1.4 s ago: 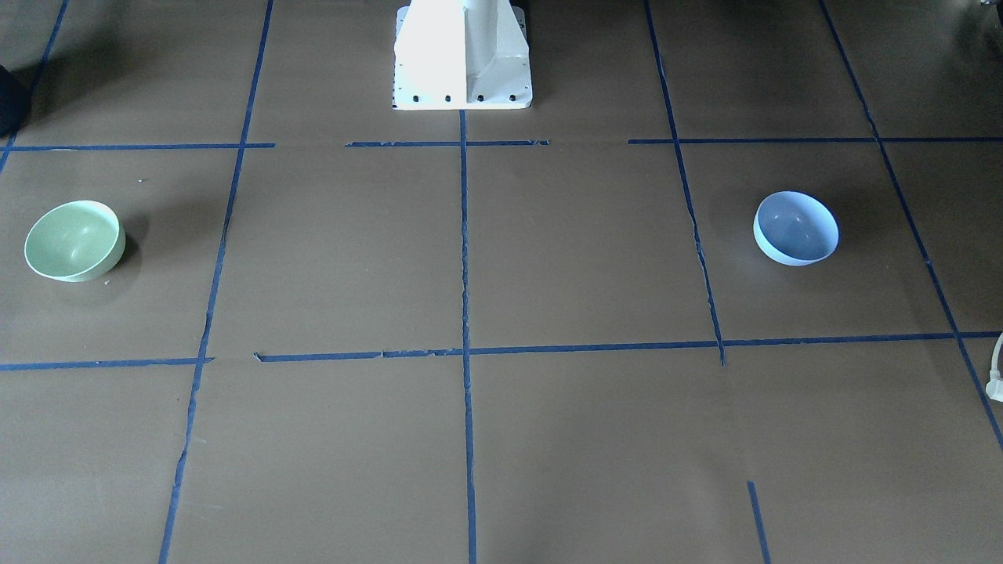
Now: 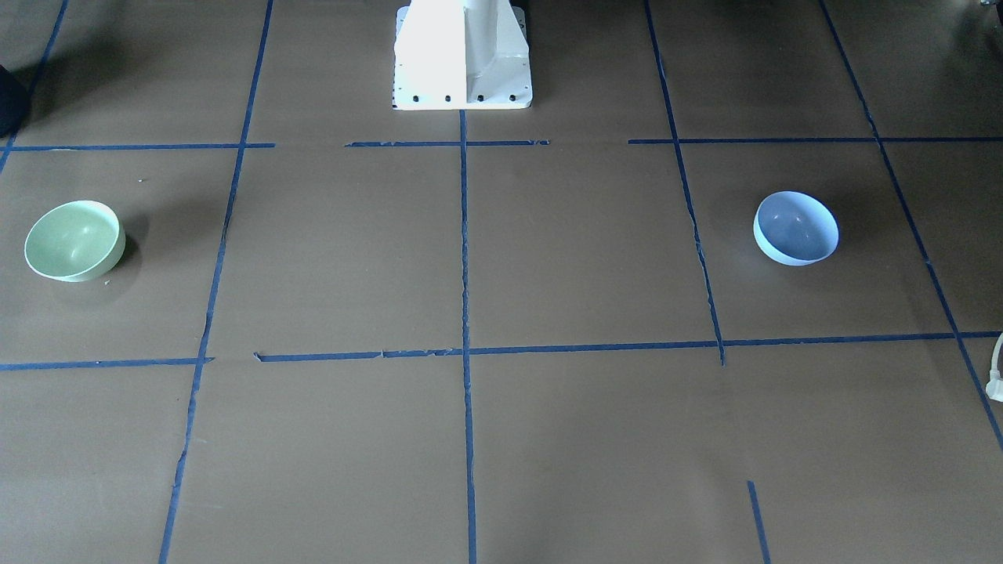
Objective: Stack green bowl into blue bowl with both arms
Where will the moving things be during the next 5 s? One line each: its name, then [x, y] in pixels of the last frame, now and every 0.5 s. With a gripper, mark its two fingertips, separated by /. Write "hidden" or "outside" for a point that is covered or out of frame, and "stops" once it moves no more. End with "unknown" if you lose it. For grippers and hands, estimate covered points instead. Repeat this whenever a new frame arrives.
blue bowl: [796, 229] [796, 229] [796, 229] [796, 229] [796, 229] [794, 229] [726, 248] [601, 238] [477, 228] [468, 227] [467, 227]
robot's left gripper: outside outside outside [964, 199]/[909, 195] [871, 227]/[824, 226] [836, 237]/[800, 236] [759, 256]/[757, 256] [587, 244]/[585, 244] [508, 231]/[506, 231] stops

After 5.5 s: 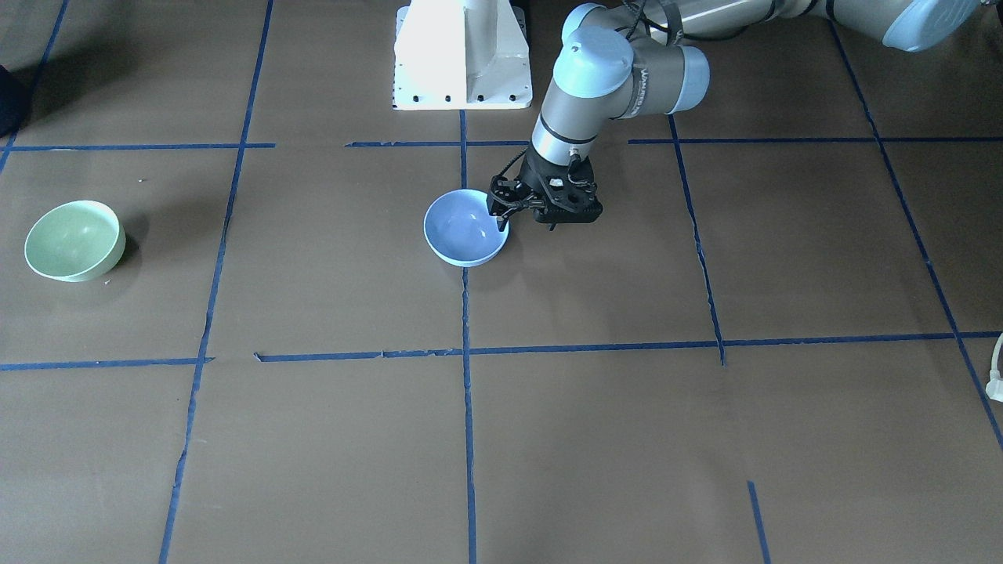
green bowl: [74, 241] [75, 241] [81, 240] [88, 239] [123, 235] [245, 225] [367, 214] [449, 209] [463, 214] [467, 219] [465, 222]
robot's left gripper: [544, 228]/[500, 229] [647, 183]/[590, 182] [670, 166]/[613, 165] [670, 164]/[613, 163] [670, 164]/[613, 162] [673, 164]/[615, 162] [710, 166]/[652, 166] [744, 154]/[687, 154] stops
robot's right gripper: outside [25, 212]/outside [66, 245]/[14, 249] [92, 269]/[48, 270] [87, 268]/[77, 269] [147, 246]/[145, 246] [325, 221]/[323, 221] [433, 212]/[430, 212] [440, 215]/[437, 214] [437, 215]/[434, 215] [444, 214]/[418, 211]

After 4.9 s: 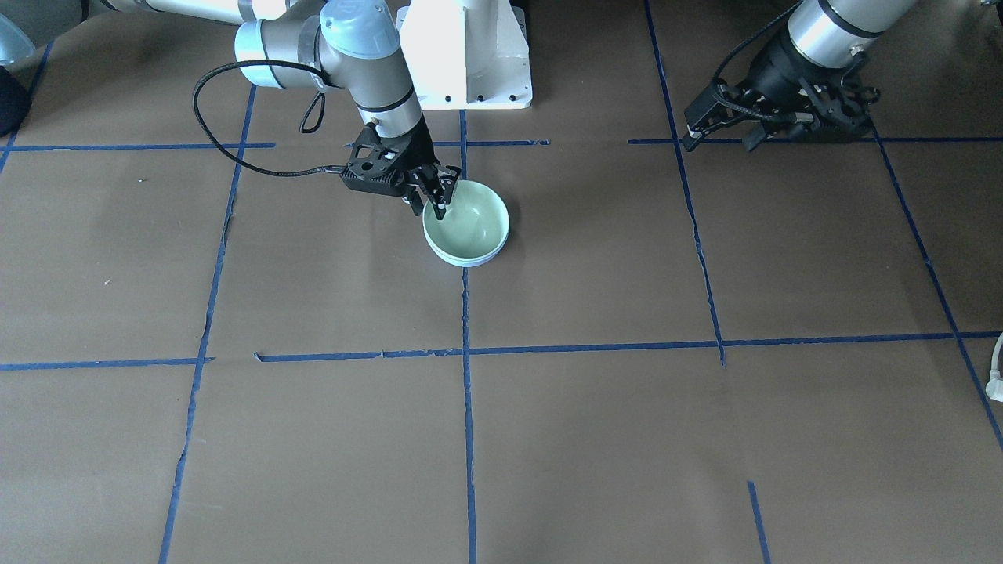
robot's left gripper: [741, 148]/[685, 148] [755, 152]/[699, 150] [864, 159]/[804, 149] outside/[962, 149] outside outside stops
robot's right gripper: [442, 215]/[425, 213] [374, 204]/[326, 198] [153, 203]/[98, 201] outside outside outside outside outside outside stops

